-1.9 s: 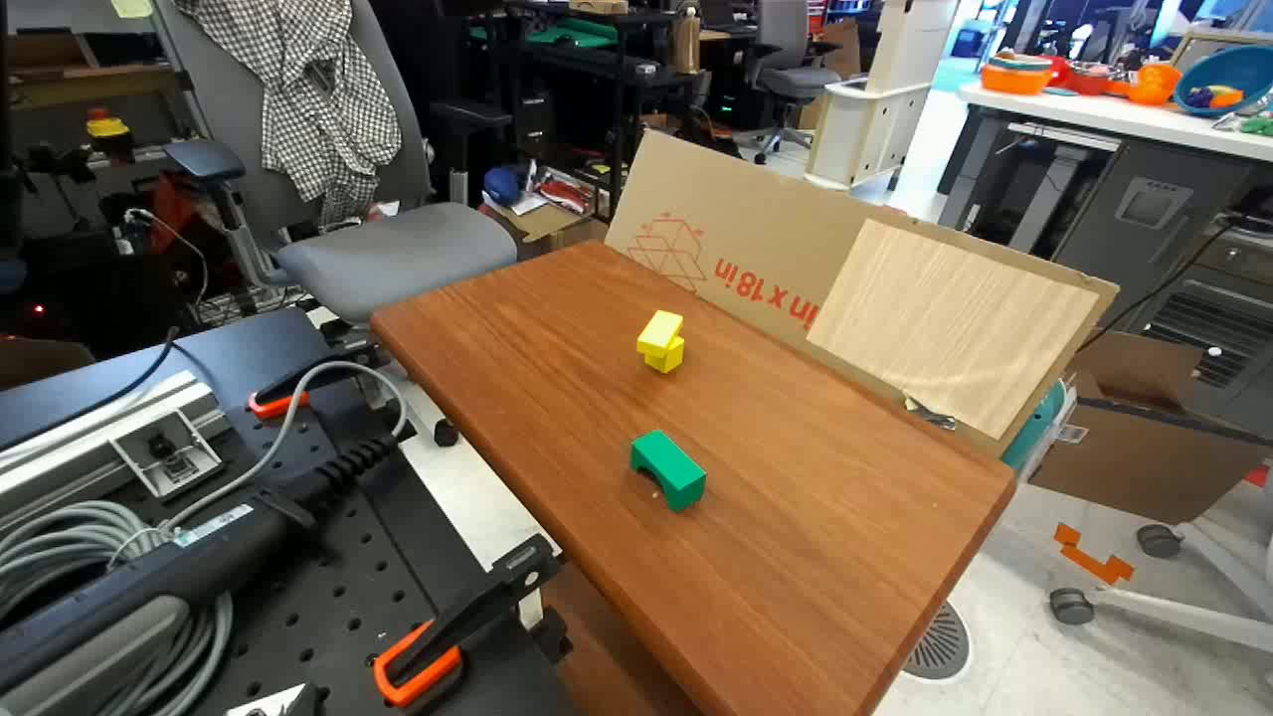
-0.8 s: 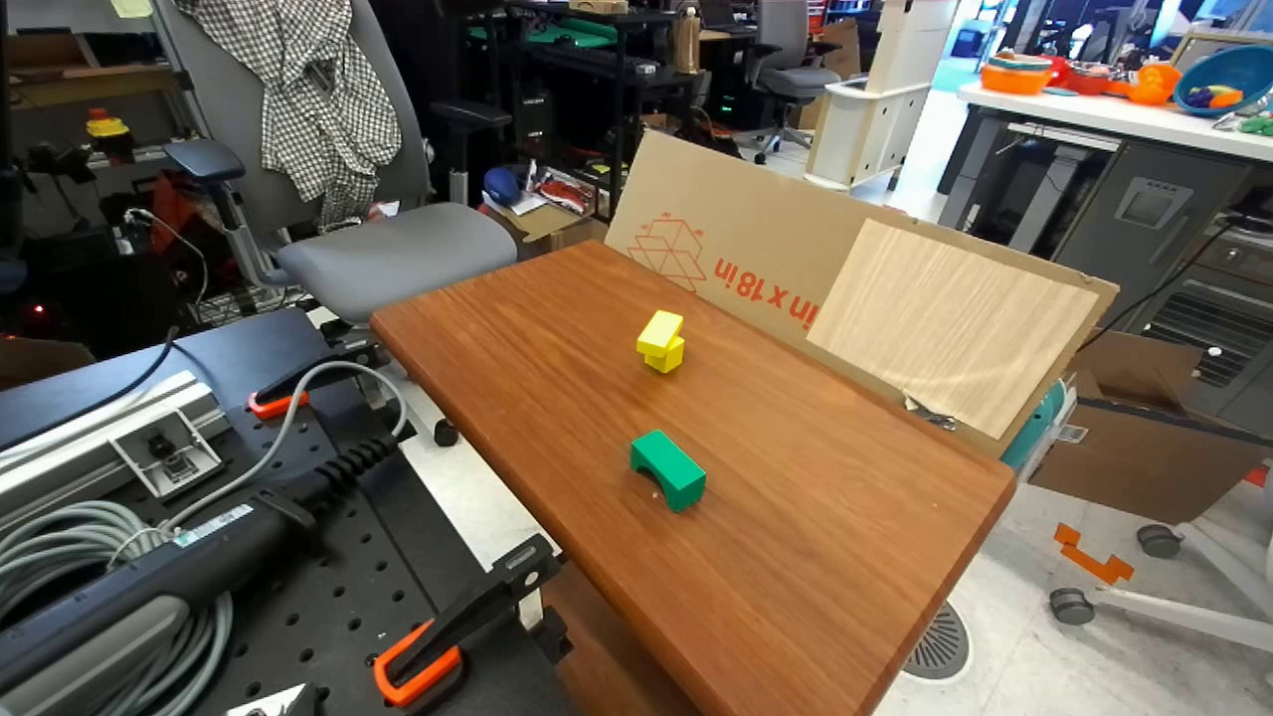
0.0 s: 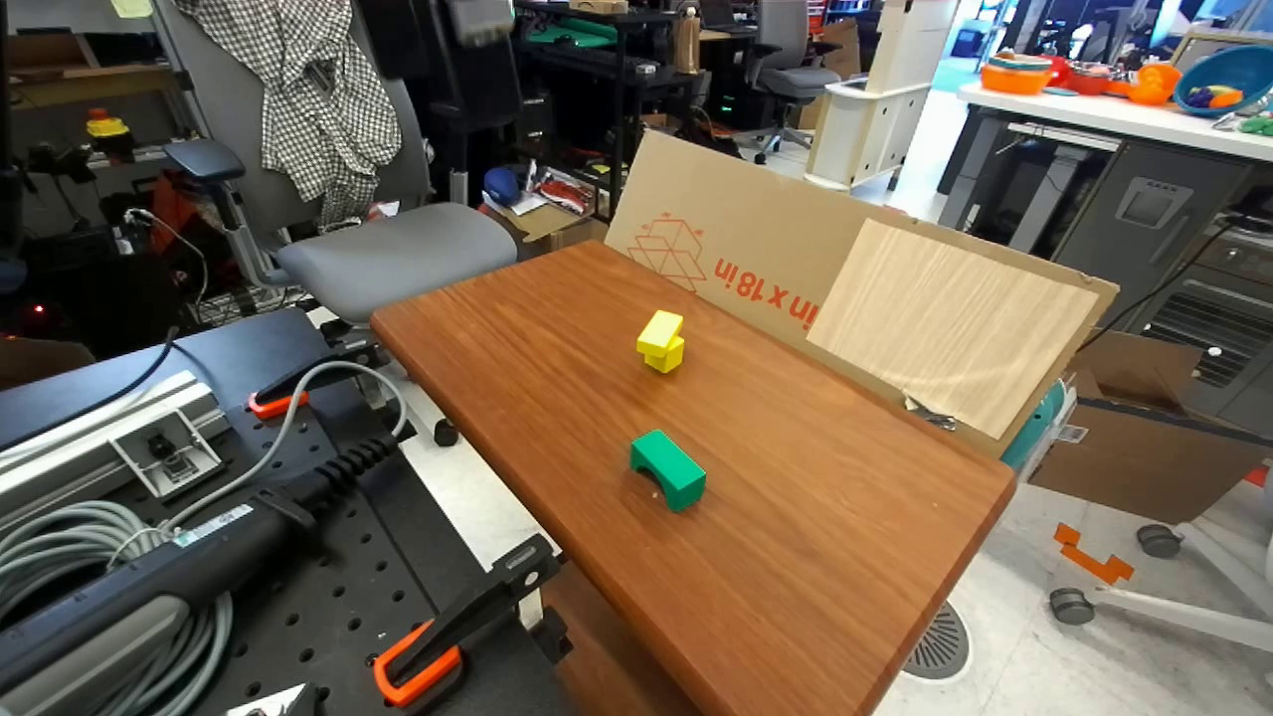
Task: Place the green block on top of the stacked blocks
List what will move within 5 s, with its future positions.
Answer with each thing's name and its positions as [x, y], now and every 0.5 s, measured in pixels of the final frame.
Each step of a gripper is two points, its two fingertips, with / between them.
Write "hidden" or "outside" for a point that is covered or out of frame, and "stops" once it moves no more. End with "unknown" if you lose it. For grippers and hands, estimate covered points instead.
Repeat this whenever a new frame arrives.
green arch block: [668, 469] [668, 469] [668, 469] [668, 469] [668, 469] [668, 469] [668, 469] [679, 435] [690, 400] [670, 342] [640, 316]
gripper: [495, 117]/[412, 79] [623, 380]/[491, 342] [799, 478]/[651, 478] [822, 497]/[695, 519] [757, 456]/[649, 489] [721, 446]/[628, 484] [695, 466]/[631, 498] [695, 462]/[666, 478] [706, 406]/[672, 418] [690, 354]/[651, 357] [664, 331]/[628, 326]

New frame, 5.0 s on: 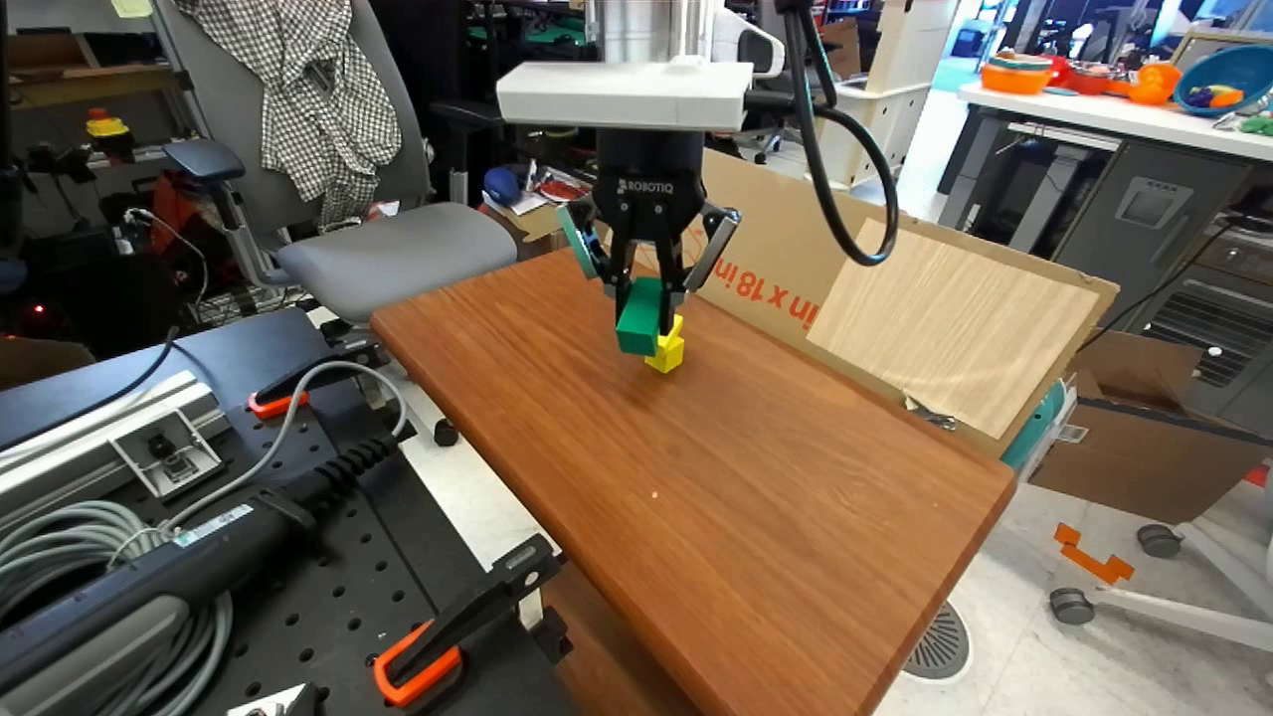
green arch block: [640, 316] [658, 316] [665, 307] [658, 285] [652, 295] [647, 304] [649, 302] [656, 312] stops
gripper: [664, 331]/[628, 326] [680, 319]/[649, 311] [690, 334]/[662, 326] [677, 300]/[649, 294] [647, 337]/[618, 328] [664, 319]/[634, 311] [667, 318]/[637, 310] [674, 329]/[644, 323] [682, 329]/[635, 319] [719, 307]/[634, 293] [783, 303]/[687, 280]

